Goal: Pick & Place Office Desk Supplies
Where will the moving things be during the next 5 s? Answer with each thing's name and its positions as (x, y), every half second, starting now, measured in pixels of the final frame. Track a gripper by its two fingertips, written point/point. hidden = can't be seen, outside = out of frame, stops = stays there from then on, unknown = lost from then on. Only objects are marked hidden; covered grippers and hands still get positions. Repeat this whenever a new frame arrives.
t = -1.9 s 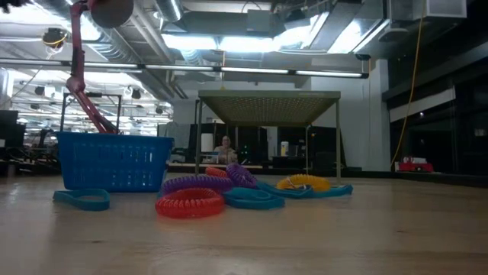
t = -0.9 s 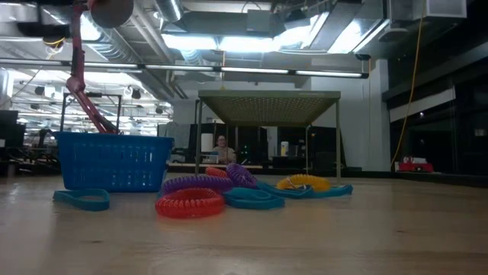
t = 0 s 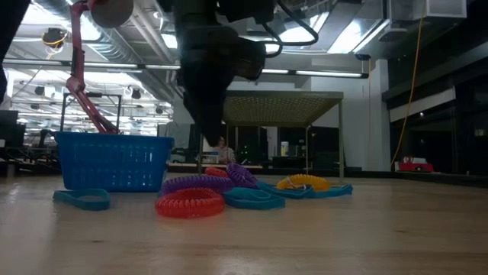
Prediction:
red coil keychain: (190, 203) (190, 203) (190, 203) (190, 203) (188, 204) (181, 205) (202, 196) (290, 154) hidden (239, 1) hidden
purple coil keychain: (197, 187) (197, 187) (197, 187) (197, 187) (197, 187) (195, 189) (208, 189) (260, 192) (262, 202) stops
black robot gripper: (213, 146)/(217, 140) (225, 127)/(229, 121) (236, 87)/(236, 81) (228, 150)/(222, 146) (180, 170)/(188, 167) (163, 217)/(179, 201) (188, 206)/(192, 196) (255, 149)/(249, 147) outside outside outside

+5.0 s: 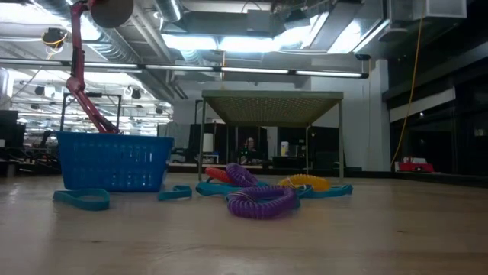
black robot gripper: outside outside outside outside outside outside outside outside (270, 14)/(258, 45) (281, 21)/(269, 54) (303, 72)/(286, 100)

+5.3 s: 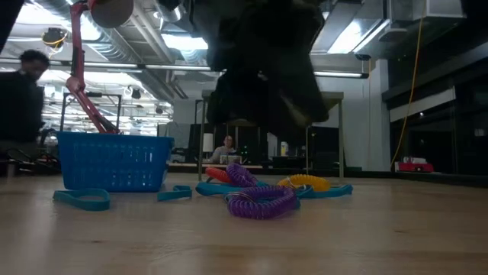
purple coil keychain: (262, 202) (262, 202) (260, 201) (255, 202) (264, 202) (323, 12) hidden hidden hidden hidden hidden
black robot gripper: (324, 120)/(300, 144) (295, 127)/(276, 151) (275, 160)/(253, 173) (271, 204)/(245, 202) (281, 210)/(268, 203) (328, 1)/(316, 5) outside outside outside outside outside

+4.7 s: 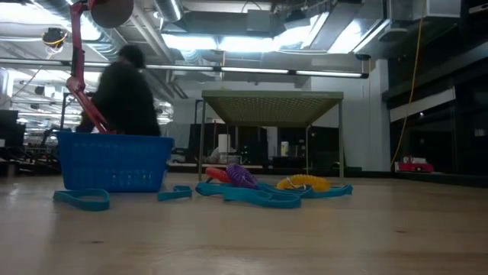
purple coil keychain: (242, 177) (242, 177) (242, 177) (242, 177) (242, 177) (242, 177) (242, 177) (242, 177) (242, 177) (242, 177) (255, 173)
black robot gripper: outside outside outside outside outside (228, 103)/(240, 94) (247, 83)/(257, 69) (236, 107)/(250, 97) (224, 131)/(243, 124) (227, 154)/(253, 151) (243, 157)/(265, 155)

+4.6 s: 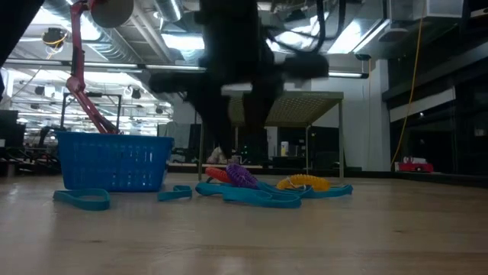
purple coil keychain: (242, 177) (258, 172) (274, 167) (281, 146) (260, 97) hidden hidden hidden hidden hidden hidden
red coil keychain: (220, 176) (218, 179) (215, 182) stops
black robot gripper: (228, 158)/(256, 156) (246, 156)/(267, 154) (264, 154)/(278, 153) (273, 136)/(280, 135) (253, 84)/(260, 83) outside outside outside outside outside outside

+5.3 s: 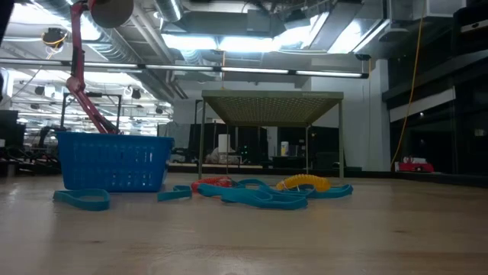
red coil keychain: (213, 185) (213, 185) (213, 185) (213, 185) (212, 185) (211, 186) (212, 183) (223, 158) (242, 120) (261, 89) (280, 57)
teal rubber band: (251, 186) (251, 186) (251, 186) (251, 186) (250, 186) (249, 186) (246, 185) (247, 178) (258, 170) (245, 176) (231, 183)
black robot gripper: outside outside outside (215, 172)/(241, 172) (210, 178)/(235, 178) (214, 184)/(230, 185) (218, 185)/(227, 185) (228, 157)/(235, 157) (247, 113)/(253, 113) (263, 78)/(270, 77) (280, 44)/(286, 42)

